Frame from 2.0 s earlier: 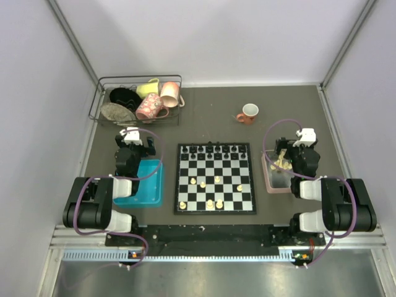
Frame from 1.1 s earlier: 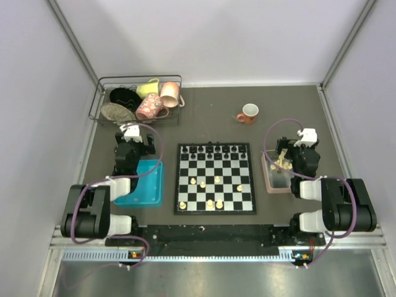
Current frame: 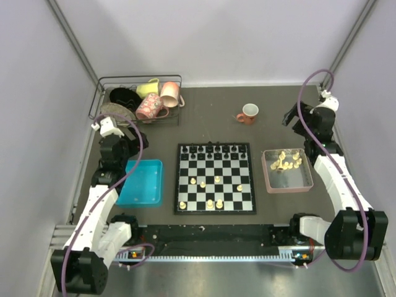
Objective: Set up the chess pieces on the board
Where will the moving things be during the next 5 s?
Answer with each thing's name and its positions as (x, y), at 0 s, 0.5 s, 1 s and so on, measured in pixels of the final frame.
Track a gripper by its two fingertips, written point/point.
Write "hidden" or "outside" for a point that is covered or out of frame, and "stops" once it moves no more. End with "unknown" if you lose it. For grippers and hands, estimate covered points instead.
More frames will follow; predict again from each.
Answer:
robot's left gripper: (126, 144)/(144, 135) (136, 144)/(152, 138) (163, 163)/(178, 163) (173, 179)/(185, 181) (177, 183)/(187, 187) stops
robot's right gripper: (286, 115)/(305, 124) (267, 129)/(284, 135) (240, 162)/(257, 160) (243, 187)/(256, 185) (241, 185)/(251, 184) (239, 182)/(247, 181) (238, 182)/(245, 182) (238, 184)/(244, 184) (238, 187)/(241, 186) (239, 185)/(240, 185) (241, 190)/(242, 190)

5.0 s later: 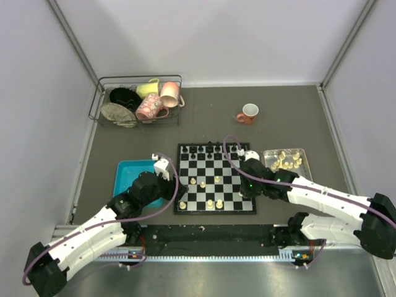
robot's left gripper: (177, 183)/(188, 188) (178, 183)/(188, 188) (178, 183)/(189, 188) (178, 183)/(189, 188) (178, 183)/(189, 188) (181, 179)/(190, 183) (185, 178)/(195, 182) (191, 177)/(196, 179) (192, 177)/(195, 178) (191, 178)/(192, 178) (188, 178)/(194, 181)
robot's right gripper: (242, 191)/(243, 191) (246, 192)/(247, 191) (247, 193)/(248, 193) (246, 194)/(248, 193) (242, 195)/(252, 193) (242, 188)/(254, 186) (245, 192)/(257, 190) stops

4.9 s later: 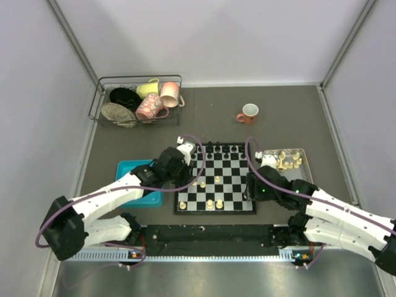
robot's left gripper: (188, 178)/(193, 180) (190, 180)/(197, 184) (192, 180)/(195, 182) (193, 179)/(196, 180) (193, 179)/(195, 180) (185, 184)/(186, 185) (183, 189)/(185, 190) (184, 192)/(185, 192) stops

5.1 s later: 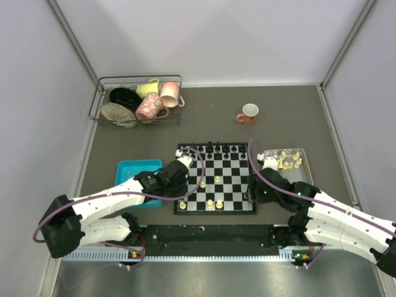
white pawn: (217, 179) (217, 179) (217, 179) (217, 179) (217, 179) (217, 179) (217, 179) (220, 181) (227, 185) (234, 189) (236, 193)
robot's left gripper: (182, 193)/(184, 194) (182, 193)/(185, 194) (181, 192)/(186, 194) (181, 189)/(188, 192) (183, 180)/(191, 183) stops
robot's right gripper: (246, 194)/(258, 193) (246, 194)/(258, 193) (246, 194)/(258, 193) (246, 194)/(258, 193) (236, 181)/(249, 178) (218, 176)/(226, 173) (214, 177)/(218, 175) (215, 176)/(216, 176) (220, 175)/(221, 175) (233, 186)/(234, 186) (236, 191)/(237, 191)

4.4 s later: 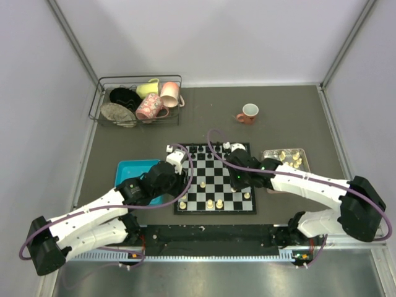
white pawn: (233, 189) (236, 192) (238, 196) stops
white pawn: (203, 184) (203, 184) (203, 184) (203, 184) (203, 184) (203, 184) (203, 184) (202, 185) (197, 190) (194, 195) (193, 195)
robot's left gripper: (182, 182)/(190, 186) (182, 183)/(190, 186) (183, 183)/(190, 186) (183, 183)/(190, 186) (183, 182)/(191, 185) (198, 174)/(206, 178) (203, 179)/(206, 181) (204, 180)/(205, 181) (198, 184)/(199, 185) (194, 190)/(196, 191) (194, 191)/(196, 192)
robot's right gripper: (232, 185)/(233, 185) (236, 191)/(237, 191) (236, 191)/(237, 191) (234, 194)/(240, 192) (234, 190)/(243, 187) (240, 176)/(251, 174) (244, 178)/(256, 176) (245, 179)/(256, 178) stops

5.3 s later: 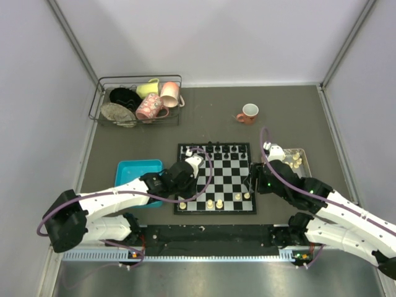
white pawn: hidden hidden hidden hidden hidden hidden (273, 166) (273, 166) (270, 165) (245, 158) (220, 182)
robot's left gripper: (194, 191)/(196, 192) (193, 191)/(195, 192) (192, 191)/(196, 193) (192, 189)/(197, 192) (191, 179)/(197, 182) (188, 179)/(194, 182) (187, 180)/(193, 184) (186, 182)/(193, 185) (186, 183)/(193, 186) (186, 182)/(193, 186) (167, 170)/(175, 170)
robot's right gripper: (245, 182)/(257, 180) (245, 182)/(257, 180) (245, 182)/(257, 180) (245, 182)/(257, 180) (243, 185)/(255, 183) (262, 167)/(275, 169) (272, 160)/(281, 163) (273, 161)/(277, 163) (275, 162)/(275, 163) (254, 150)/(254, 150) (219, 181)/(220, 180)

